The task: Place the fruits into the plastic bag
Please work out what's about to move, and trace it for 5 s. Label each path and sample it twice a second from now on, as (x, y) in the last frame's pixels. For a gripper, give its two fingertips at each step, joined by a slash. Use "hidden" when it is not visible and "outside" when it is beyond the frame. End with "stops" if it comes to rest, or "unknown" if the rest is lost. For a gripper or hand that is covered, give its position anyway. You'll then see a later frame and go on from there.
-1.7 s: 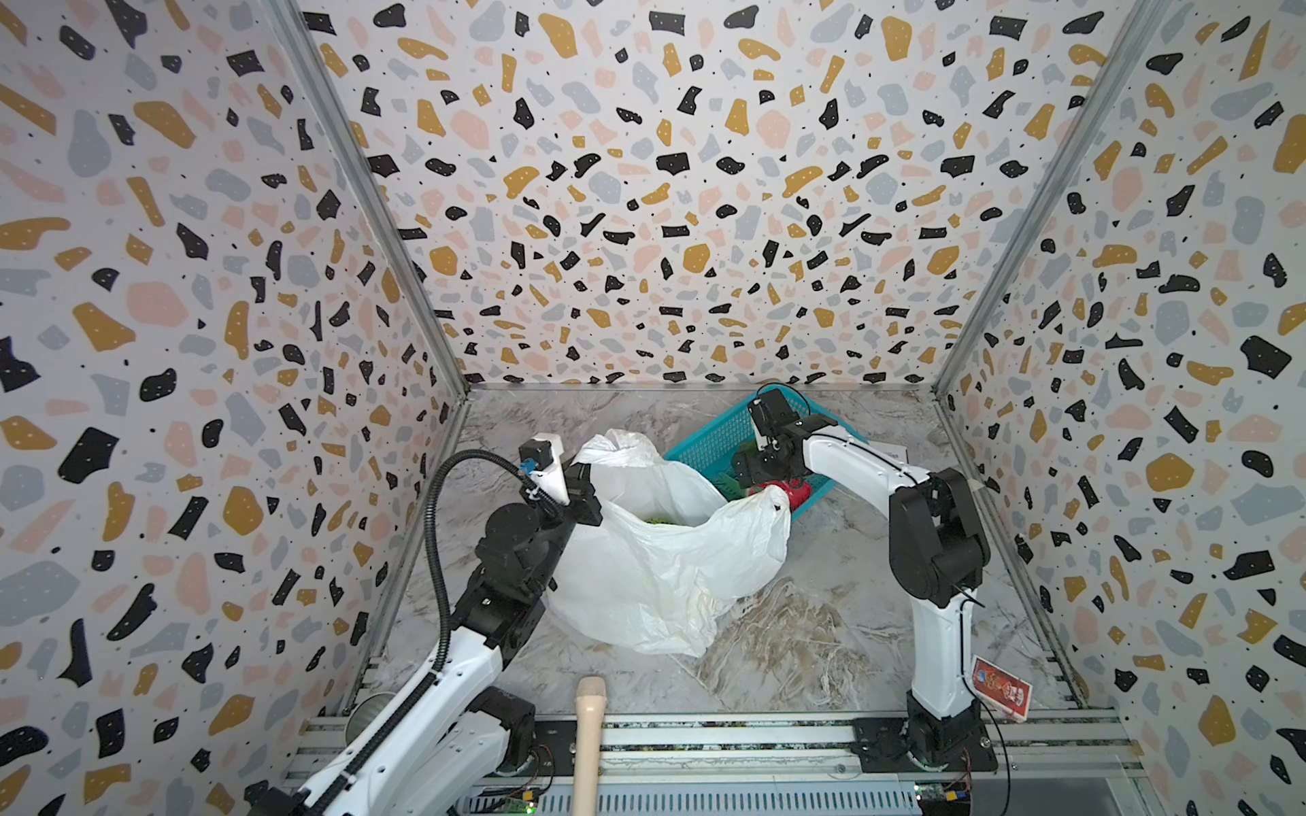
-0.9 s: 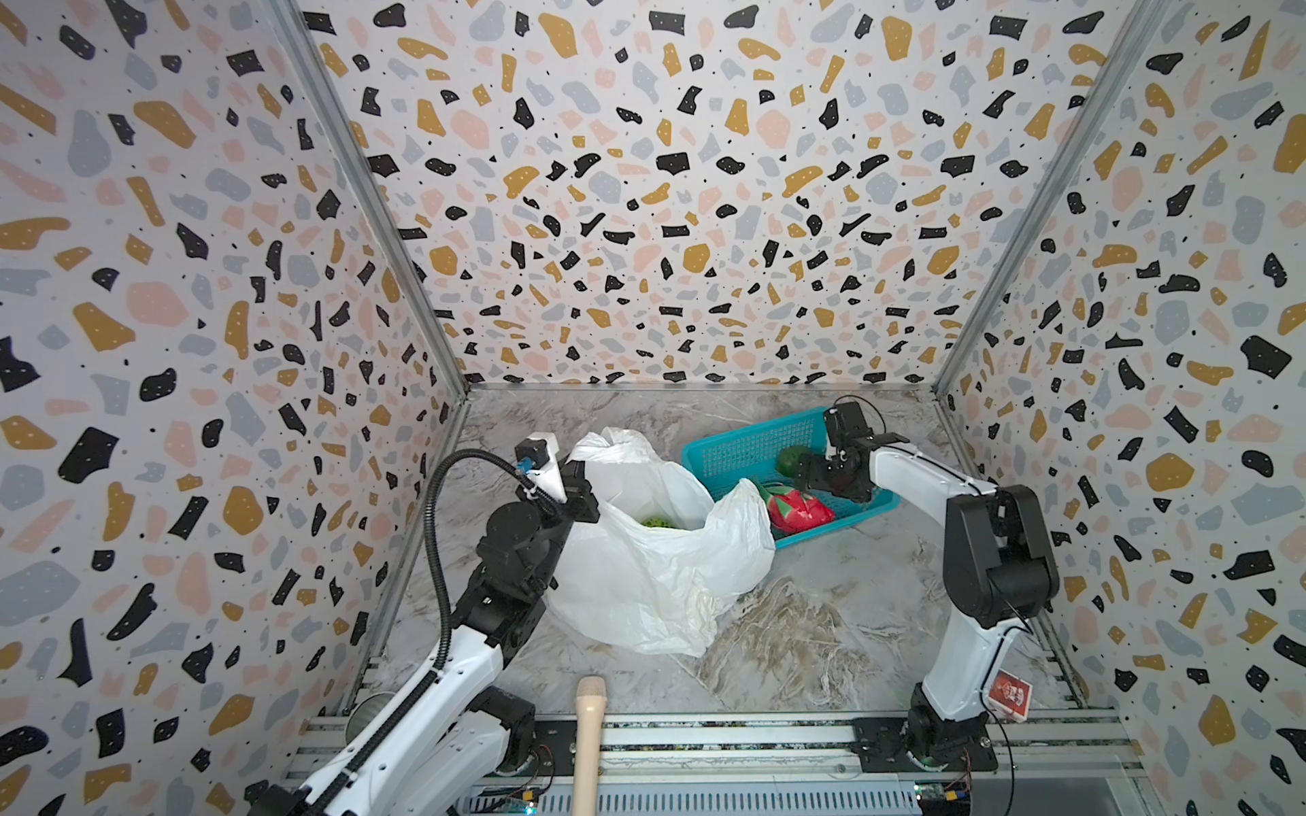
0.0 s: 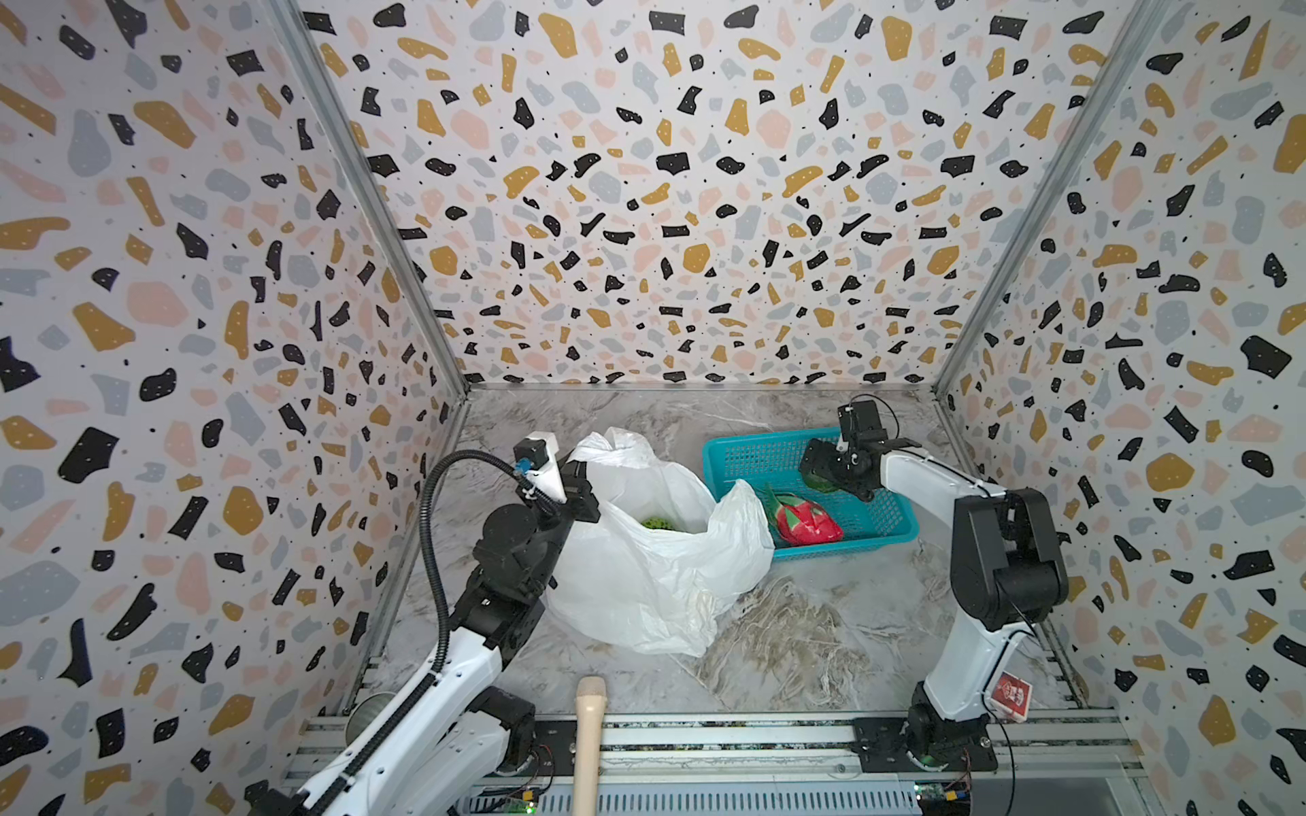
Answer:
dark green avocado: (816, 471) (805, 455) (756, 470) (655, 530) hidden hidden hidden hidden hidden hidden hidden
red dragon fruit: (804, 522) (804, 522) (804, 522) hidden (804, 522) (804, 522) (803, 522) (800, 519) (735, 459) (713, 503) (682, 516)
robot's right gripper: (802, 463)/(843, 481) (798, 473)/(825, 483) (733, 447)/(759, 441) (641, 571)/(662, 541) (687, 487)/(726, 461) (781, 493)/(829, 495) (783, 528)/(831, 526) (777, 517)/(820, 519) (729, 471)/(767, 456) (709, 524)/(738, 498) (699, 548)/(726, 516)

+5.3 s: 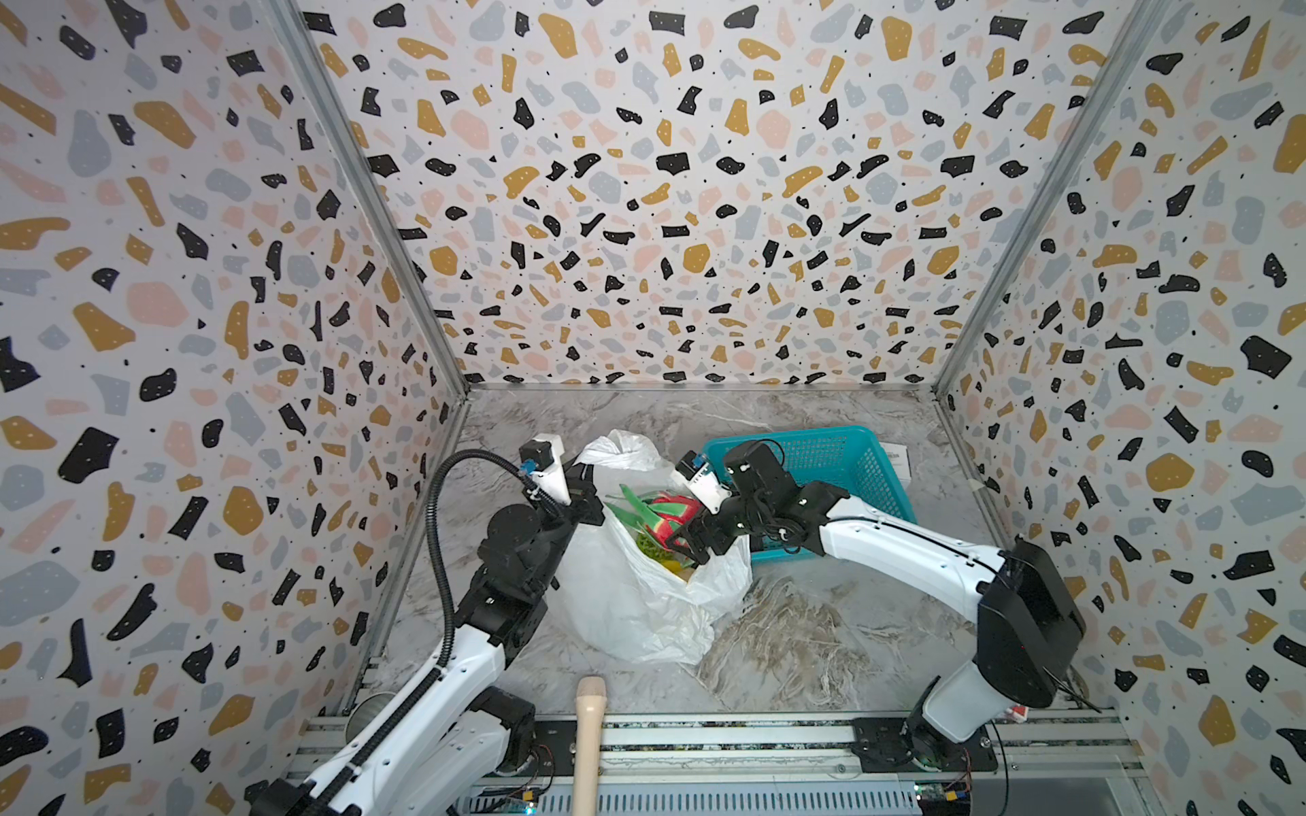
red dragon fruit: (663, 522) (656, 543) (649, 547) stops
black avocado: hidden hidden hidden (747, 534) (747, 534) (743, 526) (733, 480) (656, 516) (637, 525) stops
robot's right gripper: (667, 544)/(694, 511) (641, 572)/(666, 537) (639, 545)/(668, 506) (721, 472)/(761, 456) (731, 527)/(771, 520) (736, 548)/(756, 545) (730, 491)/(751, 487) (647, 533)/(662, 517) (623, 568)/(652, 527) (655, 530)/(690, 489) (689, 569)/(716, 542)

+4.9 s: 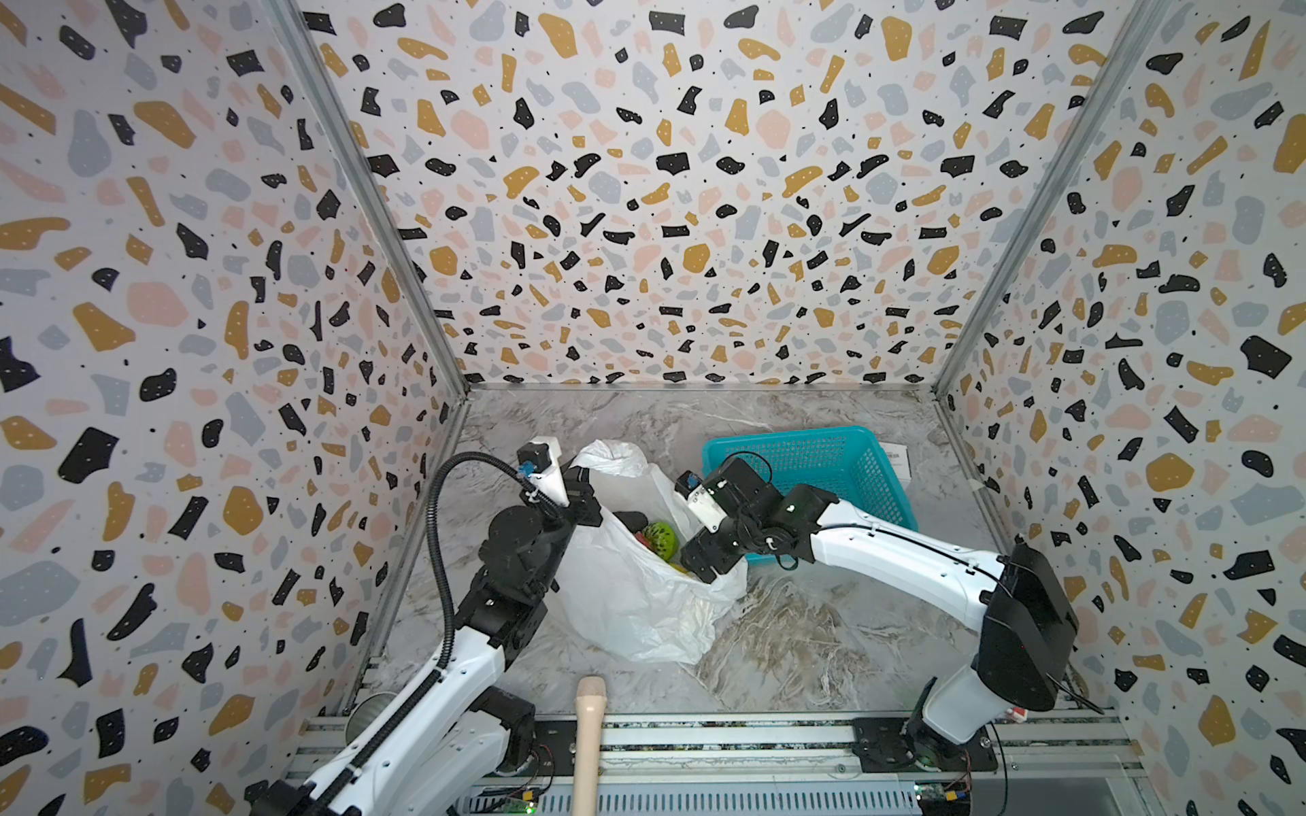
white plastic bag: (643, 557) (642, 551) (641, 520) (653, 490) (675, 518) (678, 520) (669, 516) stops
black avocado: (633, 524) (632, 522) (631, 508) (645, 479) hidden hidden hidden hidden hidden hidden hidden
bumpy light green fruit: (659, 541) (659, 539) hidden hidden hidden hidden (688, 492) stops
robot's left gripper: (586, 455)/(587, 455) (586, 455)/(587, 455) (599, 388)/(600, 388) (618, 374)/(619, 375) (683, 467)/(684, 467) (663, 466)/(709, 487) (526, 440)/(588, 434) (471, 504)/(524, 480) (478, 512)/(528, 493) (496, 515)/(550, 504) (497, 513)/(551, 503)
robot's right gripper: (683, 563)/(716, 530) (684, 534)/(685, 534) (642, 436)/(643, 436) (672, 408)/(673, 408) (723, 431)/(724, 431) (742, 429)/(770, 432) (868, 429)/(916, 447) (896, 503)/(951, 525) (867, 491)/(922, 500) (860, 488)/(913, 490) (858, 488)/(911, 489)

